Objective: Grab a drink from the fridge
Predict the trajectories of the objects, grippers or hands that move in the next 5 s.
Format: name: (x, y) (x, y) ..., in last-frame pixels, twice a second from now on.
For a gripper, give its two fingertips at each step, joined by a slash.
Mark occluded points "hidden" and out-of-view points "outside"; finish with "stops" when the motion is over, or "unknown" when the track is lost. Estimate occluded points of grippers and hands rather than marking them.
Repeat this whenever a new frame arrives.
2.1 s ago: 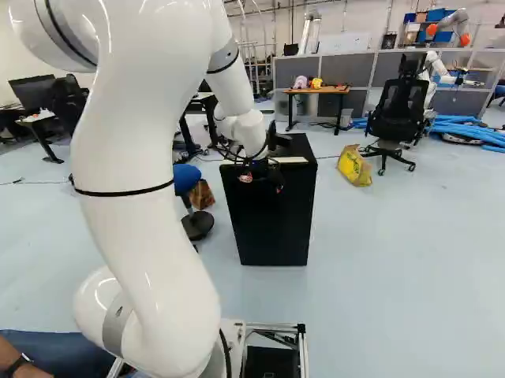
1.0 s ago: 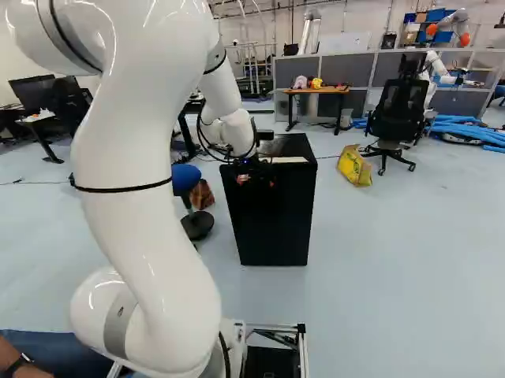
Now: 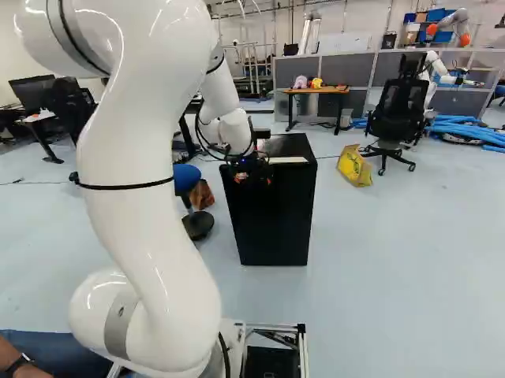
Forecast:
robot gripper: (238, 180)/(269, 183) (233, 179)/(266, 181) (230, 175)/(263, 176) (232, 161)/(263, 161) (234, 148)/(264, 148) (235, 144)/(264, 144) (236, 142)/(264, 142) (238, 143)/(265, 143) (239, 139)/(266, 139) stops

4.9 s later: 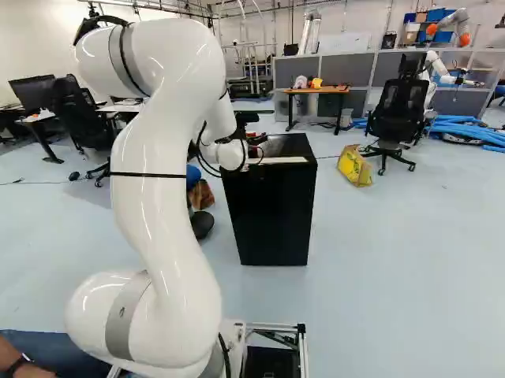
red drink can: (252, 142) (252, 142) (252, 142) (252, 140) (252, 136) (251, 132) (250, 133) (248, 134) (244, 138) (238, 147) (233, 160)
robot gripper: (240, 137)/(267, 137) (242, 140)/(268, 140) (245, 141)/(265, 141) (247, 140)/(260, 140) (246, 136)/(259, 136) (245, 132)/(259, 132) (243, 133)/(257, 133) (241, 134)/(255, 134) (237, 139)/(253, 139) (230, 149)/(247, 149) (224, 162)/(242, 162)

